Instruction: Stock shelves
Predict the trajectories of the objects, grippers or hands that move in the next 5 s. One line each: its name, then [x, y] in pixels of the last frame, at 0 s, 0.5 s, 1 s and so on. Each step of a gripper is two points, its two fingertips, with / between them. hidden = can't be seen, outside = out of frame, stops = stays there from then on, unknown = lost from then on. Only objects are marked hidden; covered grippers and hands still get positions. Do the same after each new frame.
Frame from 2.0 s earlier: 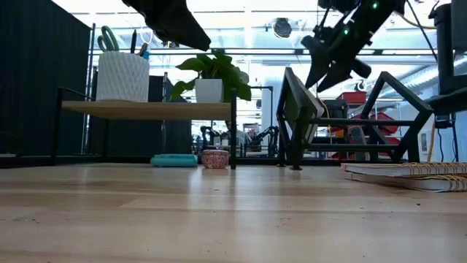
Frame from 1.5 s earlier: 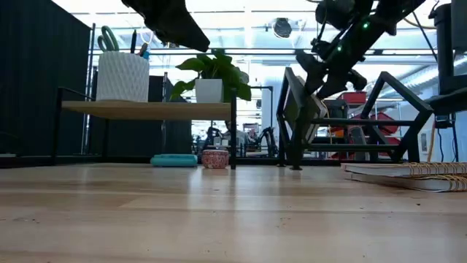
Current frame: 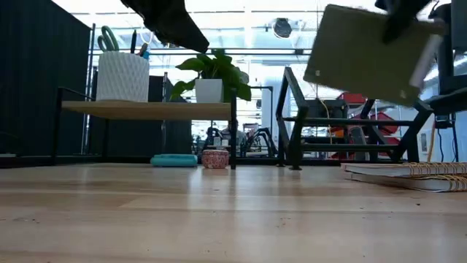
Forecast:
brown spiral notebook: [372, 56] [393, 105] [403, 139] [402, 152] [405, 159] stops
left gripper: [205, 53]/[209, 43] [205, 53]/[209, 43] [205, 53]/[209, 43] [205, 53]/[209, 43] [204, 53]/[209, 43] [196, 50]/[201, 40] [187, 38]/[193, 32] [189, 40]/[196, 36] [198, 65]/[208, 59] [203, 82]/[214, 74] [205, 92]/[213, 82]
right gripper: [385, 42]/[390, 39] [414, 101]/[419, 93] [428, 137]/[434, 127] [427, 131]/[442, 126] [420, 101]/[453, 104] [357, 72]/[383, 75] [277, 72]/[286, 76] [242, 77]/[255, 88] [249, 92]/[262, 105] [252, 97]/[265, 112] [253, 97]/[265, 112]

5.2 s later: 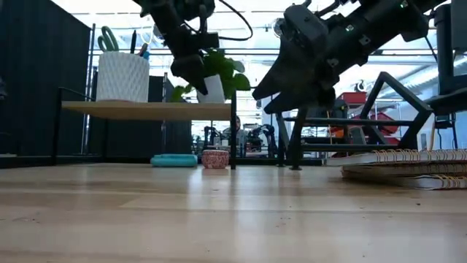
plant in white pot: [212, 77] [209, 65] [172, 60] [88, 74] [29, 107] [20, 113] [17, 111] [19, 111] stops
left gripper: [206, 95]/[212, 85] [200, 81]/[207, 73] [156, 70]/[170, 63] [74, 64]/[102, 57] outside outside outside outside outside outside [128, 10]/[131, 7]
right gripper: [253, 97]/[265, 112] [266, 100]/[277, 114] [285, 103]/[295, 115] [307, 107]/[316, 115] [307, 107]/[317, 115] [308, 107]/[316, 115] [304, 106]/[313, 115] [295, 104]/[306, 114] [289, 105]/[301, 115] [286, 109]/[298, 118] [284, 114]/[296, 121]

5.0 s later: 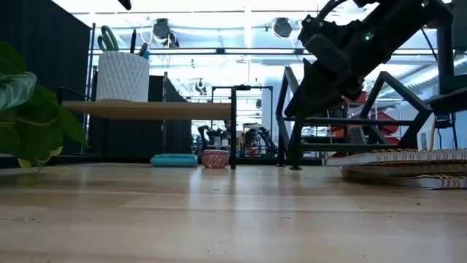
red-handled scissors: [134, 69] [134, 69] [134, 69] [134, 69] [134, 69] [134, 69] [134, 69] [134, 69] [135, 69] [142, 65] [154, 40]
green-handled scissors: [115, 60] [115, 60] [115, 60] [115, 60] [115, 60] [116, 60] [116, 61] [117, 61] [118, 64] [124, 72] [122, 70]
left gripper: [128, 10]/[131, 7] outside outside outside [144, 28]/[147, 25] [143, 38]/[150, 38] [142, 49]/[153, 51] [145, 50]/[155, 50] [147, 50]/[154, 50] [150, 50]/[153, 50] outside
right gripper: [284, 114]/[296, 121] [284, 124]/[292, 126] [280, 122]/[289, 125] [275, 118]/[287, 122] [271, 115]/[285, 119] [272, 115]/[286, 119] [272, 115]/[287, 120] [272, 115]/[287, 120] [272, 115]/[287, 120] [271, 109]/[285, 114] [263, 76]/[276, 82]

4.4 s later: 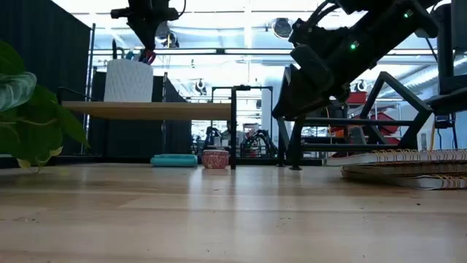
red-handled scissors: [140, 70] [152, 45] [164, 21] [185, 4] [223, 3] [239, 2] [254, 26] [239, 110] [227, 157] [224, 166] [223, 169]
right gripper: [272, 115]/[287, 120] [265, 82]/[278, 88] [258, 49]/[269, 57] [253, 29]/[264, 38] [229, 0]/[235, 1] outside [264, 48]/[269, 52] [257, 131]/[262, 133] [249, 168]/[253, 169] [247, 146]/[251, 150] [246, 113]/[250, 122]

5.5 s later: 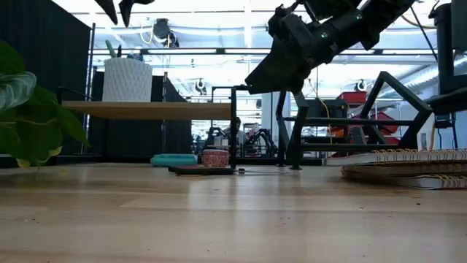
green-handled scissors: [120, 68] [120, 68] [120, 68] [121, 67] [123, 66] [124, 64] [129, 54] [144, 29] [168, 14] [208, 13] [247, 12]
left gripper: [117, 25]/[127, 27] [109, 34]/[120, 37] [107, 44]/[118, 47] [111, 47]/[119, 49] [115, 48]/[119, 49] [120, 44]/[125, 44] [125, 37]/[129, 37] outside outside outside outside
right gripper: [245, 81]/[250, 94] [248, 73]/[248, 86] [248, 71]/[248, 84] [248, 73]/[248, 86] [248, 76]/[247, 88] [248, 76]/[247, 88] [248, 70]/[248, 83] [252, 43]/[252, 57] [254, 24]/[253, 38] [253, 17]/[252, 30] [252, 10]/[251, 22]

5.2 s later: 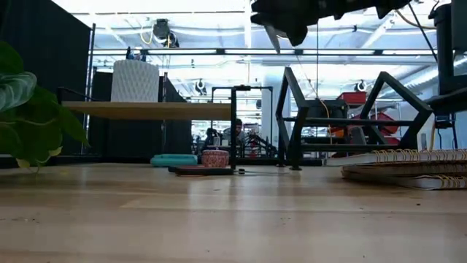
green-handled scissors: [263, 12] [248, 60] [234, 109] [222, 140] [222, 163] [221, 169] stops
left gripper: outside outside outside outside outside outside outside [145, 48]/[155, 49] [143, 58]/[152, 59] [142, 60]/[149, 61] [142, 58]/[148, 58]
right gripper: [252, 7]/[251, 19] [246, 66]/[247, 76] [241, 126]/[244, 133] [231, 154]/[234, 159] [234, 144]/[239, 150] [243, 90]/[248, 99] [243, 100]/[250, 109] [242, 129]/[250, 137] [238, 124]/[245, 134] stops

